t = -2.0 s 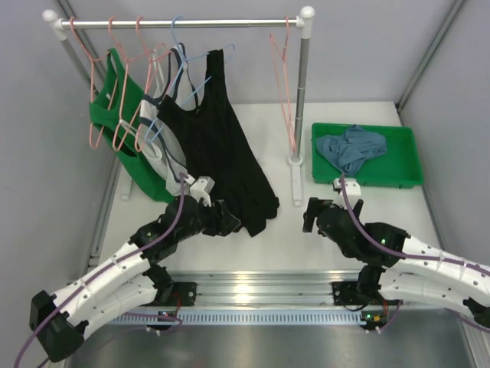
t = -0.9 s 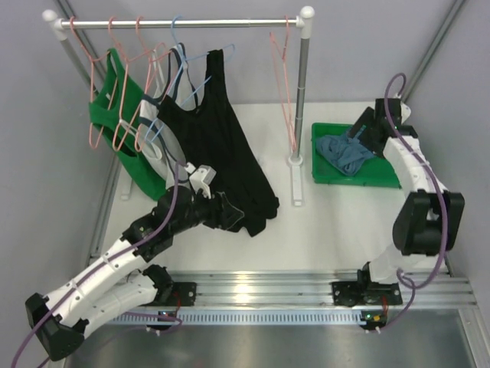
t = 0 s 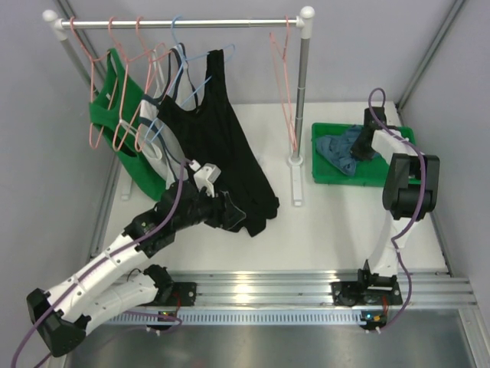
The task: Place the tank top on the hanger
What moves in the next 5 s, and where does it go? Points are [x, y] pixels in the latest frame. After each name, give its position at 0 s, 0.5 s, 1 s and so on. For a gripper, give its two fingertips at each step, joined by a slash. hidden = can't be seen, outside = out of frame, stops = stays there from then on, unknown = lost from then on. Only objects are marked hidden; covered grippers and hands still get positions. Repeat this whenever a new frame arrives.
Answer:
blue tank top: [348, 149] [351, 148] [354, 148] [340, 163] [342, 173] [334, 183] [338, 181] stops
robot's left gripper: [231, 210]/[245, 215] [231, 208]/[244, 213] [229, 199]/[243, 205] [224, 198]/[239, 204] [237, 205]/[251, 210] [287, 226]/[301, 234] [308, 215]/[321, 223] [320, 217]/[326, 221] [324, 219]/[324, 219] [307, 213]/[319, 220] [312, 220]/[321, 224]
robot's right gripper: [355, 158]/[355, 159] [363, 137]/[363, 137] [372, 113]/[373, 114] [365, 116]/[366, 116] [355, 146]/[356, 146] [350, 148]/[351, 149] [352, 146]/[353, 147] [352, 146]/[352, 146] [352, 143]/[353, 143] stops

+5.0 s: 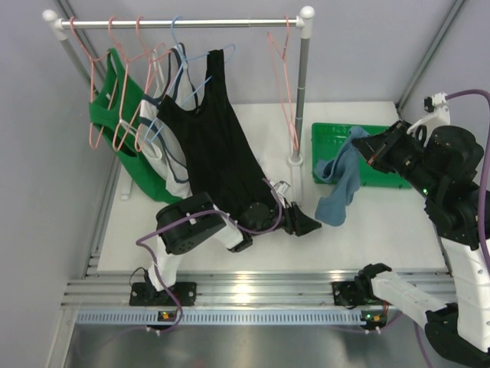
blue tank top: [339, 178] [339, 178] [340, 178] [339, 179] [329, 168] [319, 178] [307, 205] [297, 218] [296, 221] stops
robot's left gripper: [312, 220]/[321, 224] [316, 222]/[325, 227] [322, 209]/[329, 215] [324, 212]/[324, 212] [298, 177]/[298, 177] [270, 139]/[270, 139] [265, 172]/[265, 172] [248, 240]/[248, 240] [239, 239]/[244, 241] [238, 214]/[246, 218] [248, 110]/[266, 112]
robot's right gripper: [355, 141]/[355, 141] [355, 142]/[355, 142] [355, 142]/[355, 142] [355, 142]/[355, 143] [368, 124]/[369, 124] [392, 94]/[393, 94] [354, 137]/[354, 137] [328, 213]/[339, 220] [329, 200]/[344, 207] [331, 193]/[348, 199] [332, 189]/[351, 194]

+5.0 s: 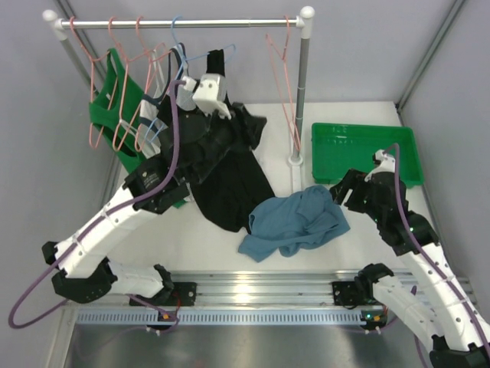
pink wire hanger: [286, 86] [286, 86] [285, 86] [285, 85] [286, 83] [281, 82] [270, 74] [258, 79] [246, 83] [249, 134] [255, 189]
robot's left gripper: [247, 117]/[265, 120] [275, 86]/[300, 89] [274, 95]/[294, 98] [274, 102]/[287, 104] [272, 107]/[277, 108] [270, 101]/[270, 101] [262, 94]/[262, 94] [251, 102]/[251, 102] [237, 105]/[237, 105] [228, 153]/[228, 153] [234, 204]/[234, 204]
robot's right gripper: [332, 189]/[351, 194] [333, 191]/[352, 196] [334, 192]/[353, 196] [335, 192]/[354, 196] [335, 193]/[354, 197] [335, 194]/[355, 198] [335, 194]/[355, 198] [335, 194]/[354, 198] [330, 197]/[349, 201] [327, 210]/[343, 214] [330, 218]/[338, 221]

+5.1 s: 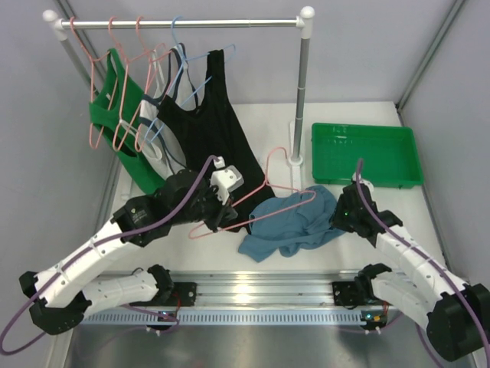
pink wire hanger: [258, 205] [262, 220] [268, 225] [276, 220] [283, 218] [292, 217] [299, 219] [306, 221] [311, 222] [314, 224] [316, 224]
robot's left gripper: [236, 214]/[236, 214] [238, 230]/[238, 230] [244, 236]/[244, 236] [253, 228]/[253, 228] [268, 235]/[268, 235] [280, 231]/[280, 232] [294, 238]/[294, 238] [296, 236]/[296, 236] [302, 235]/[302, 235] stops
robot's right gripper: [331, 220]/[336, 222] [335, 203]/[336, 203] [335, 201]/[336, 201] [334, 204]/[335, 205] [334, 200]/[334, 200] [334, 197]/[334, 197] [335, 195]/[336, 195] [337, 192]/[348, 196] [323, 198]/[335, 198] [314, 200]/[326, 198] [319, 195]/[325, 194]

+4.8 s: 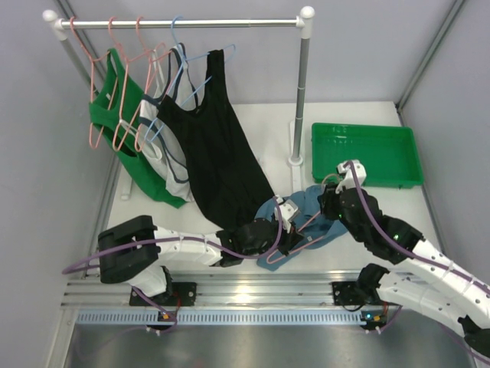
robot's left gripper: [305, 236]/[305, 236] [305, 236]/[305, 236] [300, 230]/[307, 236] [289, 217]/[300, 224] [248, 217]/[259, 220] [245, 253]/[254, 256] [256, 255]/[265, 260] [265, 253]/[272, 258] [269, 255]/[269, 255] [261, 249]/[261, 249] [255, 243]/[256, 243]
robot's right gripper: [320, 196]/[327, 195] [320, 195]/[322, 195] [322, 198]/[323, 198] [322, 198]/[323, 198] [326, 199]/[327, 199] [333, 199]/[334, 199] stops

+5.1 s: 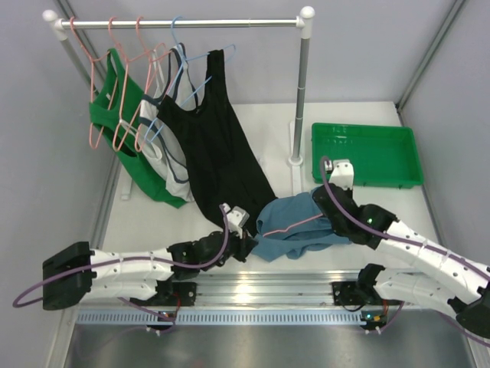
blue tank top: [301, 225] [305, 224] [308, 224] [309, 223] [310, 222] [310, 221] [310, 221] [311, 220] [309, 218] [296, 196] [269, 161]
pink wire hanger: [321, 224] [318, 217] [316, 211] [315, 203] [314, 197] [313, 193] [312, 191] [310, 184] [302, 172] [287, 136] [265, 97]
robot's left gripper: [257, 241]/[257, 241] [268, 226]/[269, 227] [284, 215]/[284, 216] [278, 203]/[285, 212] [276, 195]/[281, 206] [280, 204]/[284, 213] [283, 208]/[283, 209] [280, 206]/[280, 207] [273, 200]/[273, 200] [258, 177]/[259, 178] [228, 136]/[229, 137]
robot's right gripper: [332, 198]/[333, 198] [329, 193]/[330, 193] [325, 182]/[326, 182] [324, 173]/[325, 173] [324, 163]/[325, 163] [322, 161]/[323, 161] [322, 160]/[323, 160] [312, 161]/[327, 157] [314, 159]/[349, 152] [338, 158]/[375, 154] [345, 157]/[382, 154]

